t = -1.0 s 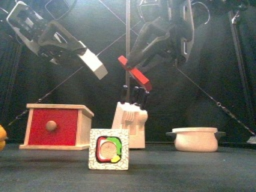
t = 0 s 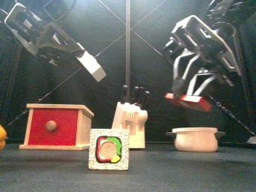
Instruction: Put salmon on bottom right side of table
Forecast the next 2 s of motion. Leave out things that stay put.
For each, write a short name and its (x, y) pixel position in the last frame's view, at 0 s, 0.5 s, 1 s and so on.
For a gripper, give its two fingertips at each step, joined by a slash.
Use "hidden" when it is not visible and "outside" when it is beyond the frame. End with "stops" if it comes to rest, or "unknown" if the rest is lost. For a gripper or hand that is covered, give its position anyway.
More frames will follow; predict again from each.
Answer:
red salmon piece: (188, 102) (225, 126) (253, 146) (252, 154) (251, 157)
right gripper: (176, 97)/(188, 98) (219, 121)/(226, 121) (253, 141)/(255, 140) (254, 150)/(255, 147) (255, 154)/(254, 150)

